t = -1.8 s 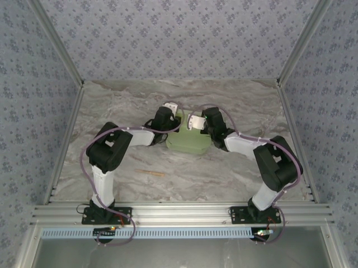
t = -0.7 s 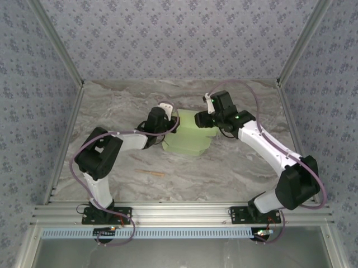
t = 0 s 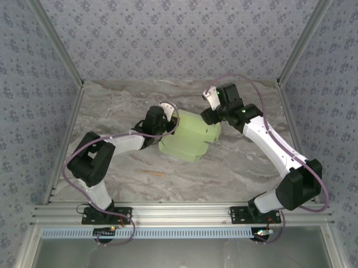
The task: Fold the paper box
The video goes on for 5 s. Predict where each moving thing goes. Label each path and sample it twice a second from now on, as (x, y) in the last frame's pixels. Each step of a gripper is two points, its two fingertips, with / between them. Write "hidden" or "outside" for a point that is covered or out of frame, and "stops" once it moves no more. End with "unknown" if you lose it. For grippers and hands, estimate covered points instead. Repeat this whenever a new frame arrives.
light green paper box: (189, 135) (189, 135) (188, 135) (188, 134) (187, 134) (185, 130) (184, 128) (185, 129) (187, 130) stops
robot's left gripper: (177, 118)/(178, 118) (176, 119)/(178, 120) (175, 118)/(177, 118) (176, 118)/(177, 119) (174, 118)/(176, 118) (169, 115)/(170, 115) (169, 115)/(170, 115) (171, 115)/(172, 115) (171, 115)/(172, 116) (172, 116)/(174, 116) (174, 117)/(175, 117)
robot's right gripper: (205, 114)/(216, 106) (198, 121)/(210, 118) (197, 121)/(209, 122) (199, 118)/(205, 120) (199, 122)/(209, 124) (221, 120)/(231, 120) (196, 139)/(209, 140) (201, 129)/(213, 132) (202, 126)/(213, 130) (202, 123)/(213, 129) (198, 121)/(207, 124)

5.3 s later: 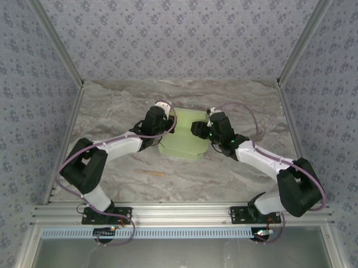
light green paper box: (185, 133) (185, 132) (185, 130) (185, 128) (185, 128) (185, 128) (188, 127) (190, 127) (190, 127) (187, 128) (187, 131)
robot's right gripper: (193, 125)/(202, 126) (194, 128)/(204, 128) (223, 119)/(234, 118) (215, 120)/(221, 119) (203, 122)/(208, 120) (200, 121)/(205, 118) (202, 116)/(206, 115) (208, 113)/(212, 113) (206, 113)/(213, 112) (195, 116)/(207, 113) (209, 108)/(223, 104)

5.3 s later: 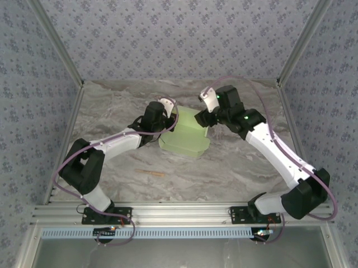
light green paper box: (186, 132) (187, 130) (188, 131) (189, 131) (188, 132) (195, 132) (201, 132) (197, 134) (193, 134) (191, 133) (187, 133)
robot's left gripper: (175, 115)/(176, 115) (174, 115)/(175, 115) (176, 117)/(177, 117) (175, 117)/(176, 117) (173, 117)/(178, 117) (171, 115)/(179, 117) (157, 112)/(165, 113) (159, 127)/(168, 127) (167, 128)/(175, 128) (168, 126)/(173, 126) (168, 124)/(170, 124)
robot's right gripper: (199, 115)/(210, 107) (199, 120)/(212, 116) (205, 120)/(211, 119) (207, 119)/(209, 119) (207, 119)/(209, 119) (212, 116)/(214, 116) (210, 129)/(211, 128) (205, 125)/(207, 124) (204, 119)/(205, 118) (202, 119)/(204, 119) (200, 119)/(202, 118)

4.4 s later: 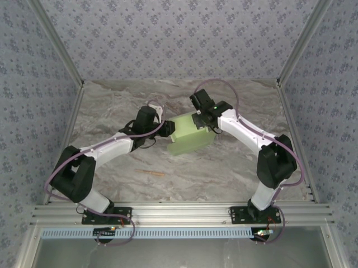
light green paper box: (191, 133) (189, 133) (181, 133) (179, 133) (180, 135) (187, 142) (193, 148) (193, 149) (193, 150) (195, 153) (197, 157)
robot's left gripper: (169, 125)/(174, 125) (168, 125)/(171, 125) (164, 123)/(166, 122) (159, 121)/(162, 121) (160, 121)/(167, 121) (158, 119)/(167, 119) (146, 124)/(156, 122) (150, 130)/(159, 128) (159, 132)/(168, 130) (167, 123)/(175, 122) (165, 125)/(173, 124)
robot's right gripper: (202, 119)/(204, 119) (201, 119)/(202, 119) (196, 119)/(198, 119) (192, 121)/(193, 120) (195, 120)/(196, 119) (202, 121)/(204, 120) (201, 137)/(202, 136) (193, 135)/(199, 129) (204, 113)/(216, 109) (198, 168)/(208, 161) (208, 153)/(219, 150)

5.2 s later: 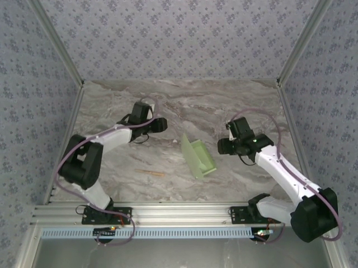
light green paper box: (198, 158) (196, 158) (194, 158) (194, 158) (194, 159) (195, 161) (195, 162) (194, 161) (192, 157) (195, 144) (195, 144)
robot's left gripper: (157, 125)/(166, 124) (160, 145)/(168, 144) (156, 141)/(163, 140) (155, 156)/(161, 156) (168, 174)/(170, 174) (175, 171)/(176, 171) (169, 154)/(170, 153) (158, 146)/(161, 145) (157, 145)/(159, 145) (155, 147)/(159, 147) (153, 166)/(163, 167)
robot's right gripper: (221, 147)/(232, 146) (217, 167)/(226, 166) (208, 169)/(217, 168) (219, 150)/(227, 151) (213, 144)/(218, 144) (214, 150)/(219, 150) (218, 146)/(226, 146) (207, 157)/(216, 156) (205, 154)/(211, 154) (210, 148)/(214, 148) (209, 139)/(220, 140)

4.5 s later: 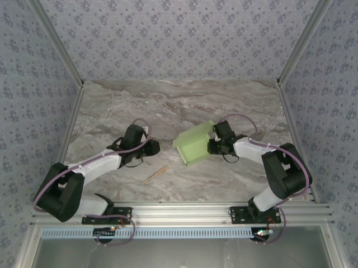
thin orange pen: (156, 175) (156, 175) (156, 175) (156, 176) (168, 169) (189, 157) hidden hidden (195, 148) stops
robot's left gripper: (155, 147)/(159, 147) (153, 166)/(163, 167) (152, 173)/(162, 176) (155, 174)/(159, 175) (163, 173)/(165, 174) (190, 153)/(192, 155) (199, 144)/(200, 146) (197, 144)/(201, 149) (189, 143)/(195, 148) (178, 136)/(184, 140) (153, 148)/(161, 148)
robot's right gripper: (210, 148)/(214, 148) (210, 139)/(220, 140) (216, 139)/(227, 140) (217, 140)/(229, 141) (222, 138)/(234, 139) (234, 136)/(246, 139) (237, 139)/(249, 142) (235, 140)/(247, 143) (219, 144)/(230, 145) (224, 139)/(236, 141) (212, 140)/(223, 141)

